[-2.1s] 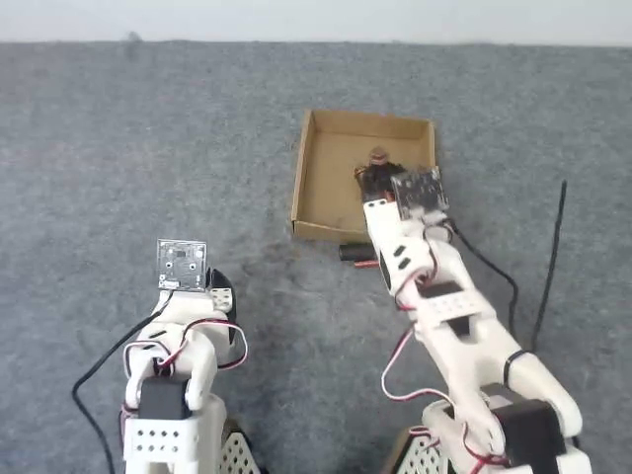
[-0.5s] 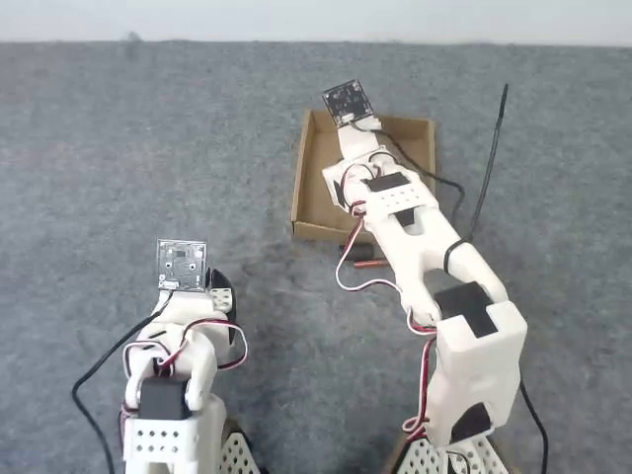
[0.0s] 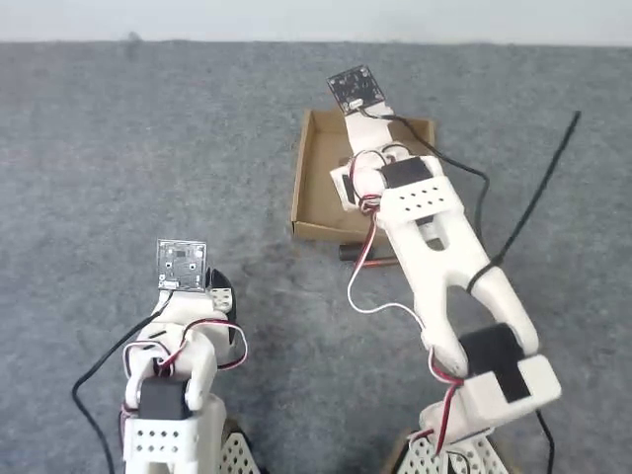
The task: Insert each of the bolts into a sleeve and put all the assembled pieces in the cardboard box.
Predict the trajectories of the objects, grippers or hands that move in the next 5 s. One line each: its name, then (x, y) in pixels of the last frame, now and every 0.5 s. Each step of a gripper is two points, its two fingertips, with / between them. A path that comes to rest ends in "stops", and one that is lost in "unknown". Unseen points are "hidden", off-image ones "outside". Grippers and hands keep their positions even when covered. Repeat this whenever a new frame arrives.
left gripper: (206, 270)/(213, 269) (193, 267)/(199, 266) stops
right gripper: (343, 182)/(369, 170) (355, 212)/(386, 198) (355, 234)/(382, 215) (354, 256)/(378, 232) (353, 273)/(373, 245) (354, 269)/(367, 241) (354, 267)/(364, 241) (355, 266)/(364, 242) stops

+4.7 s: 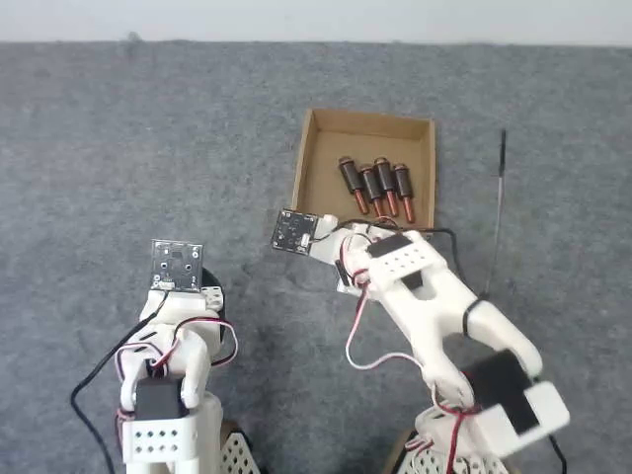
black sleeve: hidden hidden hidden hidden (520, 337) (522, 339) (526, 340) (529, 342) (531, 342) stops
left gripper: (196, 269)/(202, 268) (196, 269)/(202, 268) (196, 269)/(202, 268) (196, 269)/(202, 268) (195, 267)/(202, 266) (208, 249)/(215, 248) (268, 241)/(280, 245) (355, 247)/(374, 259) (367, 250)/(386, 266) (379, 254)/(398, 273) (389, 258)/(408, 280)
right gripper: (355, 265)/(361, 245) (354, 265)/(362, 246) (366, 255)/(381, 241) (451, 261)/(470, 260) (502, 308)/(520, 314) (515, 332)/(533, 340) (518, 334)/(536, 343) (521, 336)/(539, 345) (524, 336)/(541, 345) stops

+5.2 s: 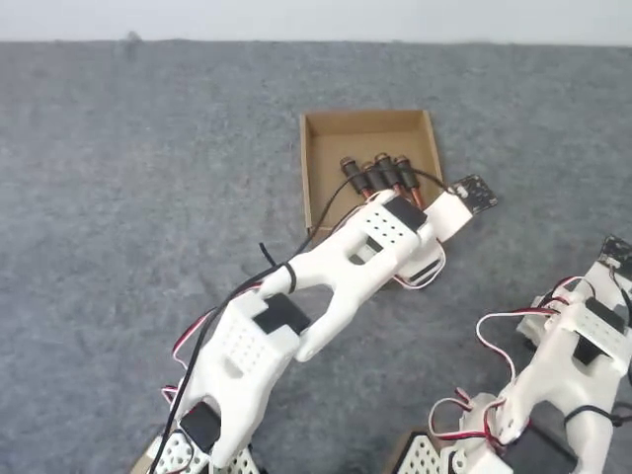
black sleeve: (535, 343) (535, 343) (535, 343) (535, 343) (535, 342) (532, 340) (523, 331) hidden hidden hidden (412, 164)
left gripper: (391, 262)/(408, 282) (397, 267)/(405, 280) (397, 268)/(403, 279) (385, 264)/(393, 274) (328, 251)/(337, 258) (249, 235)/(260, 238) (176, 269)/(187, 268) (159, 284)/(170, 280) (156, 282)/(168, 278) (154, 279)/(165, 276) (151, 276)/(163, 274)
right gripper: (527, 337)/(545, 347) (527, 337)/(545, 347) (527, 337)/(545, 347) (527, 337)/(545, 347) (527, 336)/(545, 346) (524, 334)/(542, 344) (515, 326)/(533, 335) (510, 241)/(529, 245) (473, 216)/(494, 217) (436, 190)/(459, 188) (400, 165)/(424, 160)

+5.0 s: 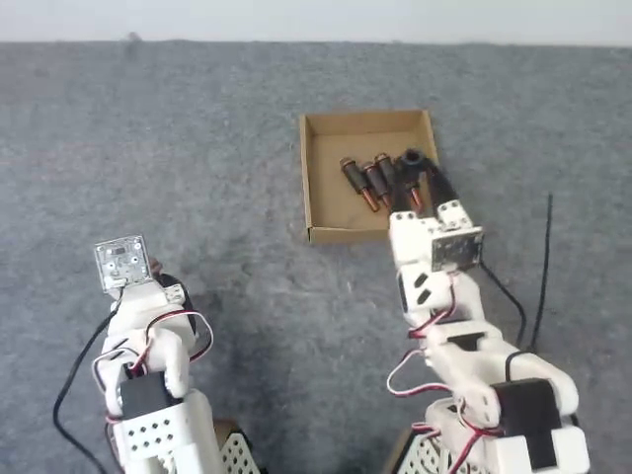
black sleeve: (412, 164) (385, 200) (355, 219) (335, 229) (331, 233) (337, 230) (338, 232) (335, 238) (331, 242) stops
copper bolt: (162, 285) (162, 285) (162, 285) (163, 278) (169, 257) (185, 222) (219, 191) (269, 168) (299, 178) (320, 195) (320, 202)
left gripper: (151, 276)/(163, 274) (151, 276)/(163, 274) (151, 276)/(163, 274) (153, 267)/(164, 264) (159, 243)/(171, 240) (176, 210)/(189, 207) (211, 179)/(225, 178) (262, 158)/(276, 158) (293, 167)/(307, 168) (314, 184)/(328, 186) (314, 192)/(327, 194)
right gripper: (400, 165)/(424, 160) (373, 200)/(396, 193) (343, 220)/(365, 211) (323, 229)/(345, 219) (318, 233)/(341, 223) (325, 230)/(348, 220) (327, 232)/(349, 222) (324, 239)/(345, 229) (320, 243)/(341, 233) stops

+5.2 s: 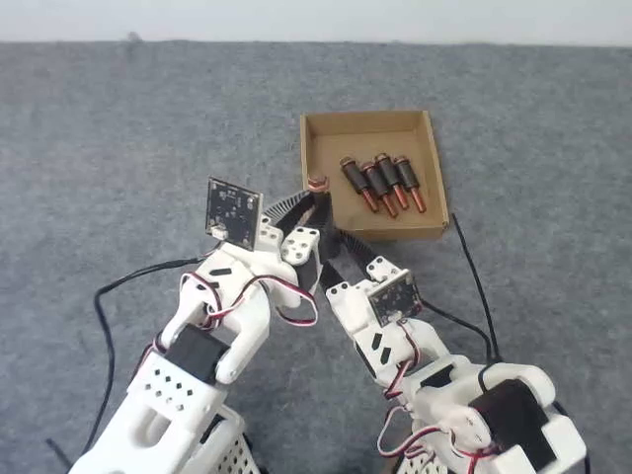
copper bolt: (319, 202) (317, 199) (317, 199) (316, 199) (316, 198) (317, 197) (318, 197) (316, 198) (315, 200) (299, 193) (302, 196)
left gripper: (312, 193)/(326, 195) (310, 189)/(324, 190) (309, 189)/(323, 190) (308, 189)/(323, 190) (309, 188)/(324, 189) (310, 187)/(325, 189) (311, 187)/(326, 189) (308, 188)/(322, 189) (308, 191)/(322, 192) (290, 184)/(304, 184) (293, 187)/(307, 187)

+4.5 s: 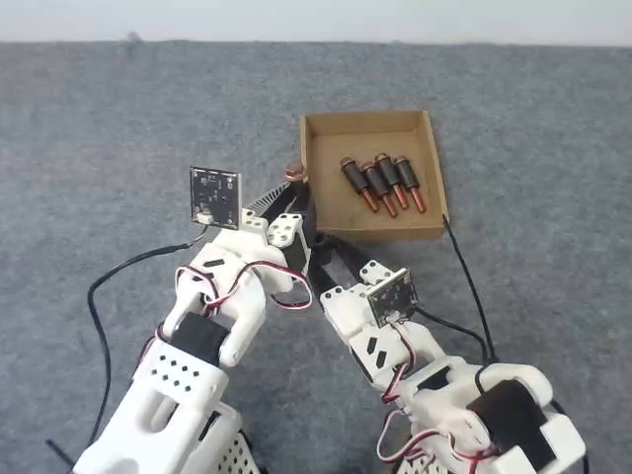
black sleeve: (320, 248) (320, 250) (321, 251) (321, 252) (322, 249) (322, 248) (324, 246) (328, 243) (332, 240) (338, 238) (340, 236)
copper bolt: (299, 193) (302, 196) (305, 199) (302, 198) (303, 202) (307, 209) (313, 223) (321, 234) (330, 241) (337, 240) (340, 237)
left gripper: (290, 184)/(304, 184) (293, 187)/(307, 187) (297, 190)/(310, 190) (294, 188)/(308, 188) (296, 193)/(309, 193) (300, 200)/(314, 201) (306, 215)/(320, 216) (311, 225)/(331, 229) (314, 229)/(345, 237) (314, 229)/(350, 240) (264, 219)/(305, 223)
right gripper: (309, 249)/(329, 237) (310, 250)/(330, 238) (310, 252)/(331, 240) (310, 252)/(331, 240) (311, 249)/(332, 237) (311, 248)/(332, 236) (313, 246)/(334, 234) (318, 243)/(339, 232) (322, 240)/(345, 230) (327, 237)/(350, 226) (330, 234)/(353, 225)

